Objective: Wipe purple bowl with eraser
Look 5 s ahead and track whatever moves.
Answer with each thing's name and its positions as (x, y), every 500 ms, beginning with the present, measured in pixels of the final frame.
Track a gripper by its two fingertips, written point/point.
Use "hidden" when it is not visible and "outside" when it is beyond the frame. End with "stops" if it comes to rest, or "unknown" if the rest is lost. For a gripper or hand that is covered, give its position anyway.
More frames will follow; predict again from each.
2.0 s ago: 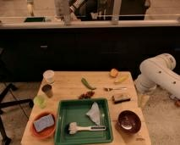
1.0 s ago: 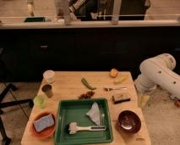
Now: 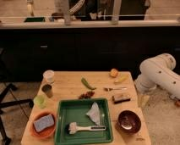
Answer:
robot's right gripper: (139, 106)/(134, 85) (139, 106)/(134, 85) (139, 105)/(134, 85) (140, 104)/(135, 84) (137, 105)/(130, 86) (138, 106)/(133, 86) (134, 105)/(129, 86) (129, 105)/(124, 88) (126, 105)/(120, 91) (123, 101)/(121, 96) (127, 96)/(126, 93)

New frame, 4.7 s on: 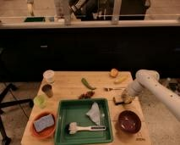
wooden eraser with black felt: (122, 100) (122, 102) (122, 105) (122, 107) (124, 112) (127, 115) (129, 117) (129, 117) (128, 119) (128, 120) (131, 120)
robot's right gripper: (124, 100)/(123, 97) (130, 95)/(129, 92) (129, 97)/(127, 94) (126, 106)/(123, 102) (129, 111)/(126, 108) (130, 115)/(128, 111) (133, 117)/(131, 113) (133, 117)/(131, 113) (130, 117)/(128, 113) (134, 122)/(132, 119) (135, 119)/(133, 115)

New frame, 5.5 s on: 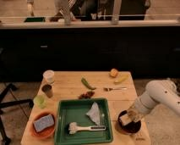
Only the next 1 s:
wooden eraser with black felt: (128, 118) (130, 125) (132, 121)
robot's right gripper: (132, 117)/(129, 114) (134, 124)/(131, 121) (135, 120)/(133, 117)

